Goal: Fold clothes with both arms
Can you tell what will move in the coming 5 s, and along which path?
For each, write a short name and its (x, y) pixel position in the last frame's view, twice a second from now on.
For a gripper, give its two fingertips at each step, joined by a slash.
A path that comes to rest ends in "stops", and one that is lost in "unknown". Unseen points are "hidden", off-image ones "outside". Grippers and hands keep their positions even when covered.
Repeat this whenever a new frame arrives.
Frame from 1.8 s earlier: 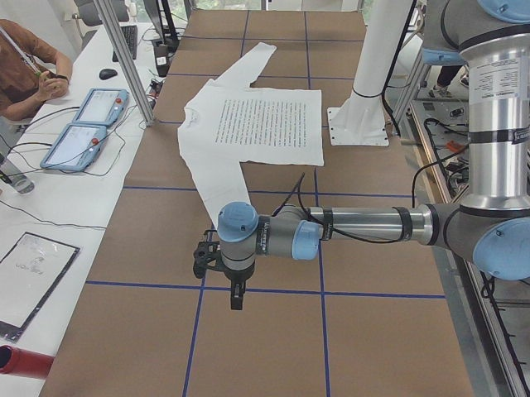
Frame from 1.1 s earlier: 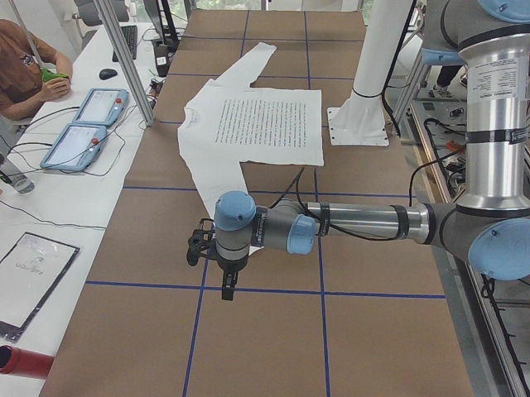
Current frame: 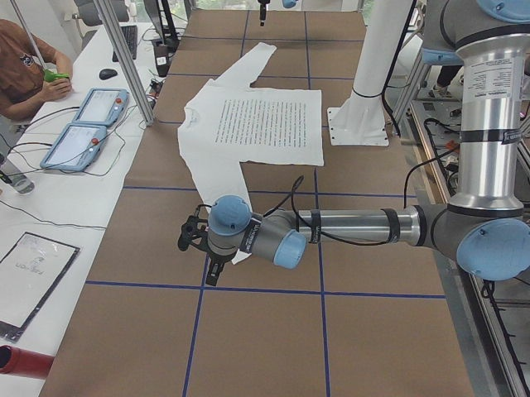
robot's left gripper: (214, 278)/(224, 250) (212, 279)/(223, 251) (211, 279)/(222, 251) (211, 279)/(222, 251) (210, 279)/(222, 251) (210, 278)/(221, 250) (206, 272)/(219, 245) (205, 268)/(219, 241) (205, 268)/(219, 241) (205, 270)/(219, 243) (207, 272)/(220, 245)
robot's right gripper: (262, 26)/(262, 20) (265, 39)/(263, 33) (265, 45)/(264, 39) (265, 46)/(264, 41) (264, 46)/(264, 44) (260, 45)/(260, 45) (253, 43)/(253, 43) (240, 52)/(240, 52) (231, 67)/(231, 67) (237, 87)/(237, 87) (235, 109)/(235, 109)

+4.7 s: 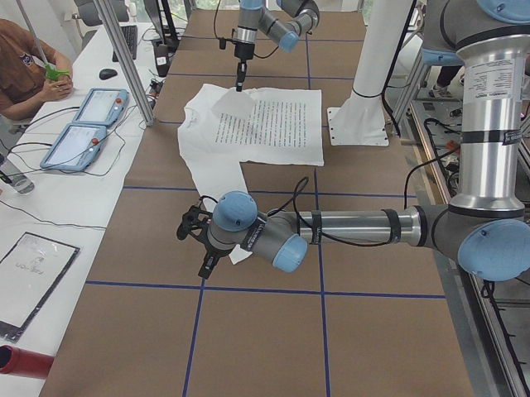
green-handled grabber stick: (36, 41) (41, 38) (45, 35) (39, 40) (31, 46) (31, 44) (35, 40) (36, 40) (37, 40) (33, 44) (28, 48)
robot's left gripper: (206, 271)/(219, 244) (207, 273)/(220, 246) (205, 274)/(218, 247) (200, 271)/(211, 243) (215, 259)/(219, 233) (239, 255)/(237, 230) (251, 261)/(247, 238) (253, 264)/(250, 242) (253, 261)/(251, 240) (252, 253)/(250, 242) (253, 239)/(253, 238)
robot's right gripper: (239, 96)/(239, 96) (233, 119)/(233, 119) (231, 134)/(230, 131) (230, 134)/(229, 125) (227, 102)/(229, 91) (234, 65)/(233, 56) (244, 45)/(240, 36) (246, 42)/(243, 33) stops

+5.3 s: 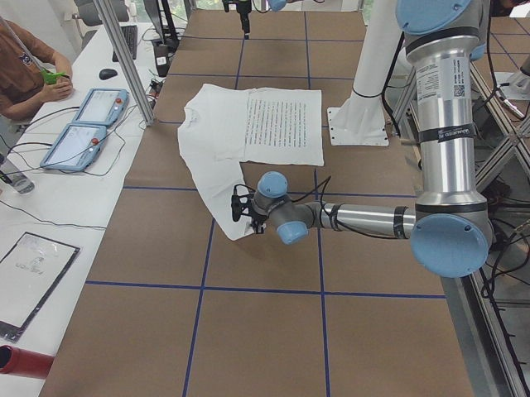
white long-sleeve printed shirt: (243, 141) (245, 136) (246, 131) (247, 127) stops
green-handled grabber stick: (26, 50) (26, 50) (26, 49) (27, 46) (27, 43) (27, 45) (26, 47) (29, 46) (35, 42) stops
robot's left gripper: (253, 223)/(253, 223) (237, 174)/(237, 173) (225, 113)/(225, 113) (219, 63)/(219, 62) (220, 64)/(220, 63) (227, 77)/(227, 76) (245, 81)/(245, 80) (252, 77)/(250, 65) (251, 88)/(249, 72) (257, 103)/(257, 87) (266, 110)/(268, 95)
robot's right gripper: (247, 39)/(245, 31) (258, 38)/(256, 29) (263, 38)/(261, 29) (264, 38)/(262, 29) (264, 38)/(262, 29) (263, 38)/(261, 29) (262, 38)/(260, 29) (262, 37)/(260, 29) (261, 41)/(259, 33) (267, 53)/(266, 46) (280, 67)/(279, 60)

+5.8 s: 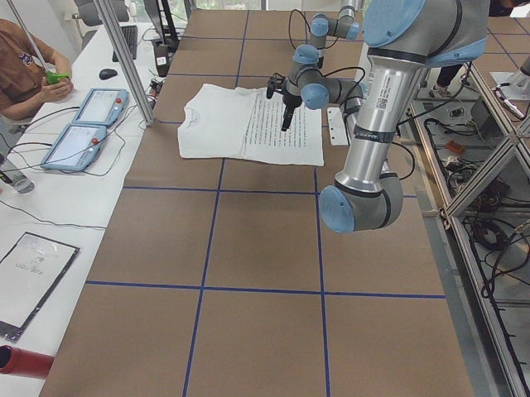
robot's left gripper: (283, 130)/(286, 115) (285, 128)/(288, 112) (287, 125)/(290, 109) (287, 126)/(290, 110) (287, 126)/(290, 110) (287, 135)/(289, 119) (306, 145)/(303, 130) (318, 158)/(312, 145) (319, 164)/(314, 153) (319, 165)/(314, 155) (320, 165)/(316, 156)
robot's right gripper: (313, 92)/(312, 83) (319, 95)/(318, 86) (318, 96)/(318, 87) (318, 95)/(318, 88) (318, 94)/(318, 92) (314, 92)/(314, 91) (310, 87)/(310, 87) (306, 85)/(306, 85) (305, 84)/(305, 84) stops

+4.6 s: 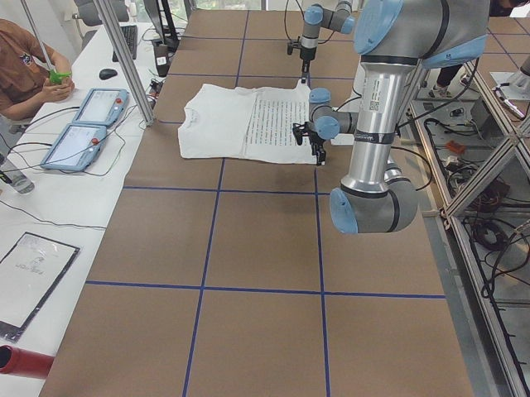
white long-sleeve printed shirt: (251, 125) (251, 125) (251, 124) (251, 124) (250, 124) (250, 123) (253, 120) (257, 119) (264, 120) (258, 123) (247, 127)
robot's left gripper: (319, 165)/(314, 155) (321, 165)/(317, 156) (323, 165)/(320, 157) (323, 164)/(321, 159) (323, 156)/(322, 155) (321, 143)/(321, 143) (321, 133)/(321, 132) (337, 116)/(337, 115) (334, 110)/(333, 109) (292, 114)/(292, 113) (249, 125)/(249, 124)
robot's right gripper: (303, 83)/(303, 83) (302, 82)/(302, 82) (301, 81)/(301, 81) (299, 79)/(299, 79) (298, 79)/(298, 78) (297, 77)/(297, 77) (296, 65)/(296, 65) (306, 49)/(306, 49) (301, 45)/(301, 44) (271, 49)/(272, 49) (243, 58)/(243, 58)

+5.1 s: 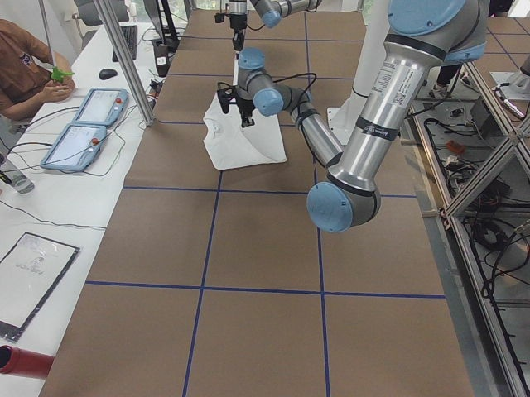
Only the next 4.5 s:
green-handled grabber stick: (48, 41) (47, 40) (46, 38) (41, 40) (33, 43) stops
robot's left gripper: (242, 129)/(241, 128) (225, 141)/(225, 140) (219, 154)/(219, 153) (218, 154)/(218, 153) (218, 152)/(218, 152) (218, 155)/(216, 148) (215, 160)/(209, 143) (214, 159)/(208, 141) (217, 155)/(211, 137) (217, 155)/(211, 137)
robot's right gripper: (237, 61)/(237, 61) (222, 70)/(222, 70) (219, 76)/(219, 75) (218, 76)/(219, 76) (220, 80)/(220, 80) (219, 82)/(221, 79) (228, 82)/(231, 75) (257, 87)/(258, 79) (269, 94)/(269, 86) (269, 96)/(269, 89)

